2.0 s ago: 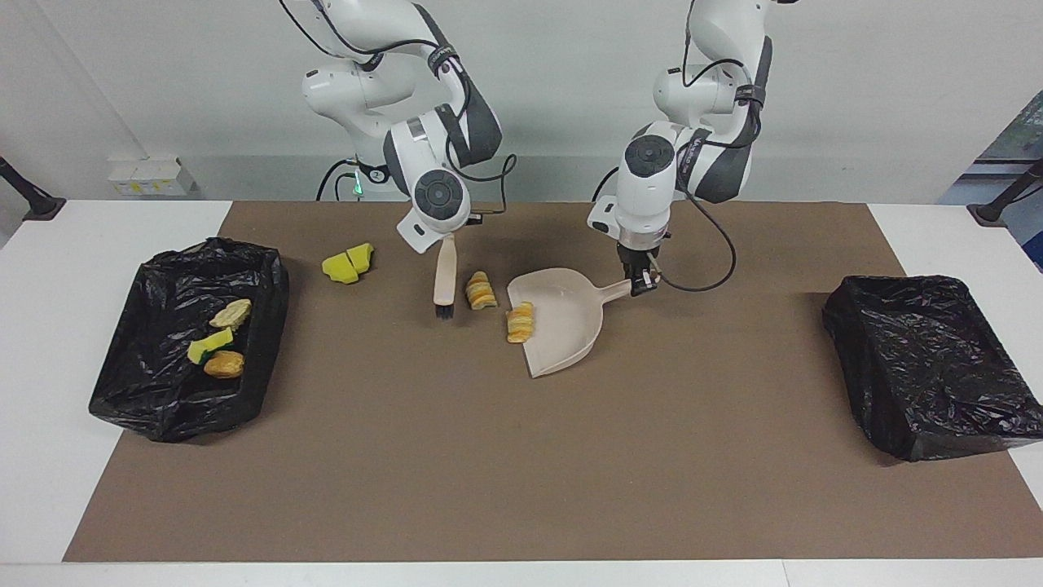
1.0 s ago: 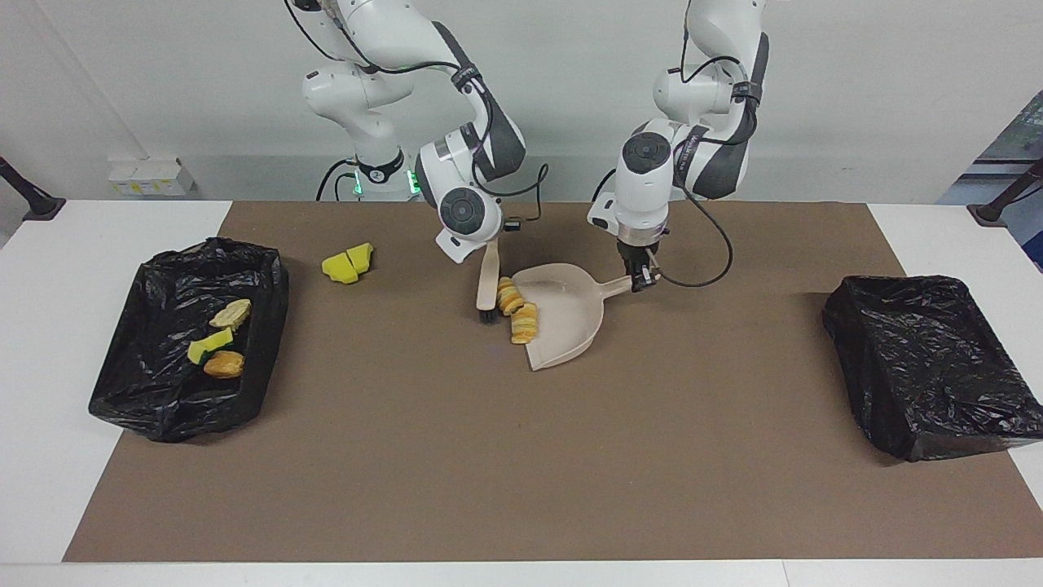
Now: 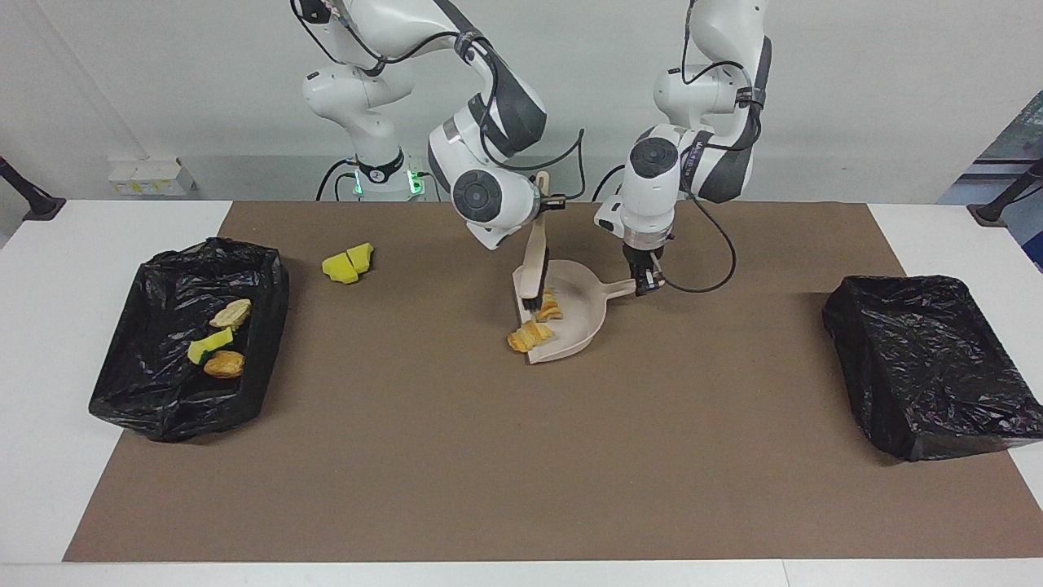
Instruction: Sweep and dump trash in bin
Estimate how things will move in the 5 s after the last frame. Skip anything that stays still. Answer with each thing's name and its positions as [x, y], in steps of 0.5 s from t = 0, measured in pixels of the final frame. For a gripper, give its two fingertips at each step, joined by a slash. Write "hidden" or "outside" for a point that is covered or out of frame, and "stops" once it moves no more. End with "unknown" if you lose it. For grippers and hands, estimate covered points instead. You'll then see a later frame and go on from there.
beige hand brush: [535, 249] [432, 256] [345, 258] [326, 239] [331, 236] [346, 239] [379, 254] [421, 273] [472, 286] [521, 284] [550, 277]
striped golden pastry: [546, 303] [546, 303] [546, 303] [544, 302] [544, 302] [544, 302] [544, 302] [544, 303] [546, 304] [566, 307] [585, 311]
striped golden pastry: [531, 336] [531, 336] [531, 336] [530, 334] [530, 334] [530, 334] [530, 334] [529, 335] [530, 338] [542, 341] [553, 342]
yellow sponge piece: [347, 263] [347, 263] [347, 263] [350, 263] [350, 264] [361, 269] [389, 281] [432, 298] [488, 309] [538, 308] [564, 304]
robot's right gripper: [533, 206]/[545, 206] [430, 208]/[443, 210] [345, 204]/[357, 205] [332, 183]/[344, 185] [339, 183]/[349, 187] [371, 198]/[381, 203] [406, 221]/[415, 226] [439, 238]/[449, 243] [485, 249]/[496, 253] [531, 244]/[543, 245] [554, 234]/[565, 235]

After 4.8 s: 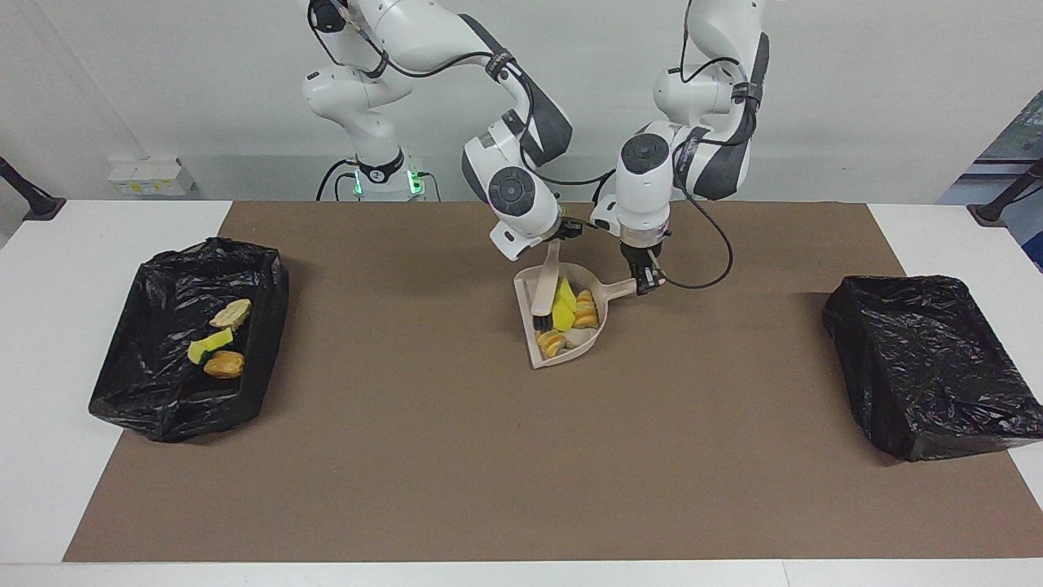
beige hand brush: [548, 279] [552, 274] [556, 263] [557, 247] [528, 232] [475, 243] [489, 252] [528, 247] [529, 238] [527, 231] [525, 226]
beige dustpan: [569, 311] [575, 311] [575, 309] [580, 307] [589, 306] [630, 307] [699, 318] [768, 332] [815, 334] [855, 330] [904, 328]
striped golden pastry: [583, 310] [587, 313] [584, 314] [590, 314] [599, 313] [642, 314] [712, 323] [782, 334] [831, 335] [873, 330] [922, 325]
striped golden pastry: [552, 342] [554, 341] [552, 337] [561, 336] [573, 335] [618, 338] [690, 353] [763, 368] [812, 370] [856, 366] [907, 362]
yellow sponge piece: [562, 305] [567, 303] [565, 300] [564, 296] [570, 293] [610, 293] [676, 303] [743, 315] [789, 317] [829, 313] [876, 312]
robot's left gripper: [637, 283]/[642, 294] [644, 294]/[648, 306] [642, 298]/[645, 310] [651, 301]/[655, 314] [657, 301]/[662, 313] [693, 295]/[698, 308] [784, 296]/[792, 311] [863, 304]/[874, 319] [897, 301]/[908, 317] [946, 291]/[958, 306] [996, 280]/[1010, 294]
robot's right gripper: [550, 237]/[561, 238] [557, 231]/[568, 231] [566, 217]/[578, 219] [571, 202]/[584, 204] [558, 175]/[570, 178] [471, 197]/[484, 200] [491, 205]/[503, 207] [525, 200]/[537, 200] [519, 195]/[529, 195] [515, 195]/[535, 194] [508, 198]/[547, 197]

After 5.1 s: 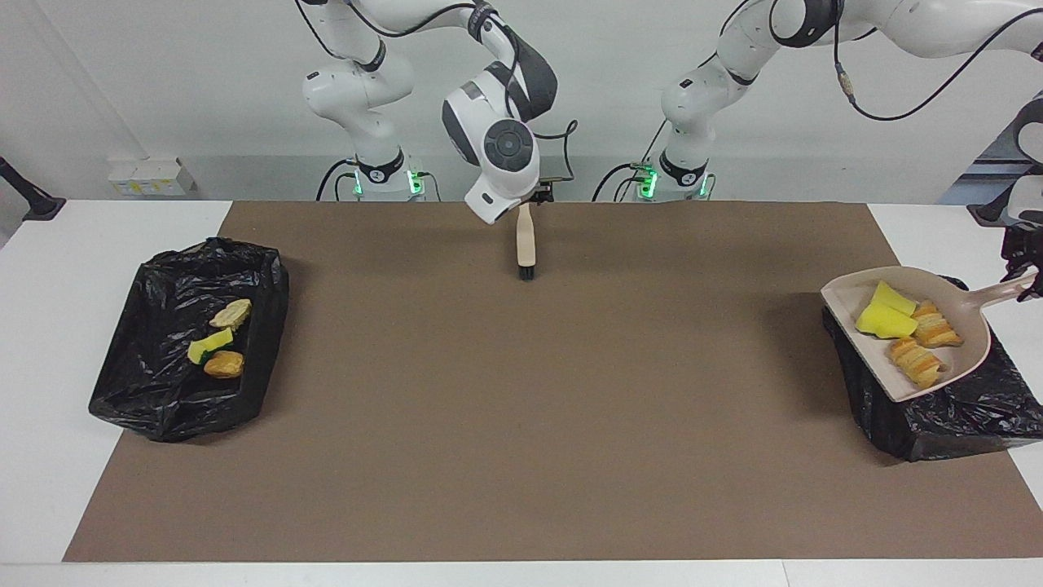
beige dustpan: [916, 328] [943, 326] [982, 315] [1025, 317] [1019, 321] [974, 326] [831, 332] [714, 354] [629, 373] [577, 385] [557, 383]
striped golden pastry: [934, 324] [958, 330] [997, 317] [940, 352] [920, 358] stops
striped golden pastry: [916, 362] [929, 359] [960, 348] [929, 387] [920, 398] stops
yellow sponge piece: [887, 311] [912, 311] [942, 303] [915, 310] stops
robot's left gripper: [1011, 281]/[1025, 295] outside outside outside outside outside [926, 289]/[934, 305] [787, 307]/[797, 321] [681, 303]/[694, 312] [604, 308]/[619, 313] [533, 305]/[547, 306]
robot's right gripper: [496, 202]/[538, 202] [421, 226]/[468, 230] [364, 239]/[412, 248] [336, 239]/[386, 250] [331, 241]/[380, 252] [323, 242]/[372, 254] [297, 240]/[349, 253] [267, 226]/[320, 241] [259, 232]/[311, 247] stops

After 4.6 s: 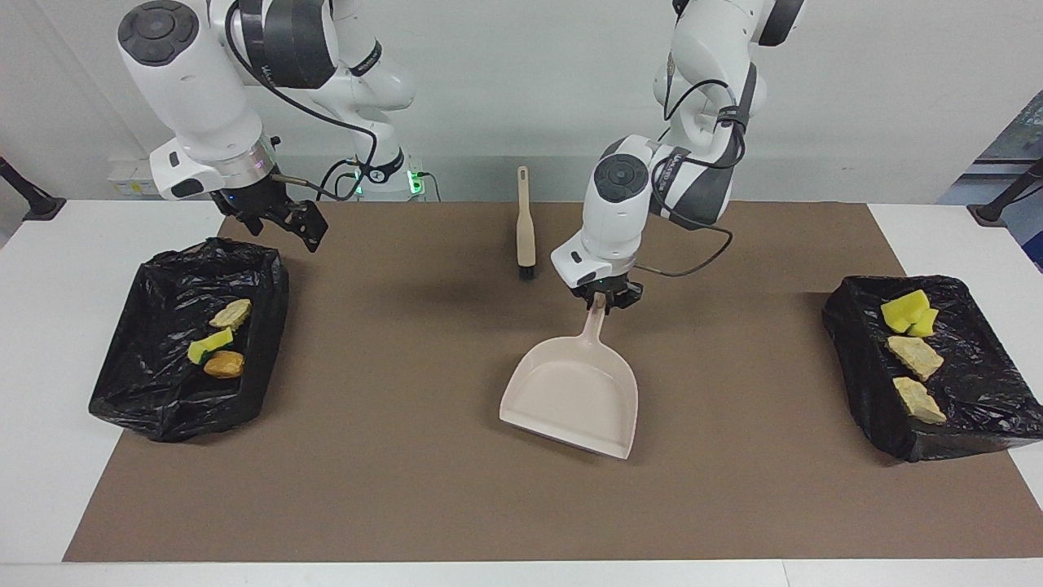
beige dustpan: [572, 386] [555, 382] [538, 378] stops
robot's left gripper: [595, 308]/[611, 312] [528, 307]/[543, 307] [531, 303]/[564, 302] [571, 296]/[618, 293] [668, 293]/[720, 296] [751, 266]/[806, 273] [761, 220]/[819, 227] [777, 215]/[838, 221] [783, 213]/[844, 219] stops

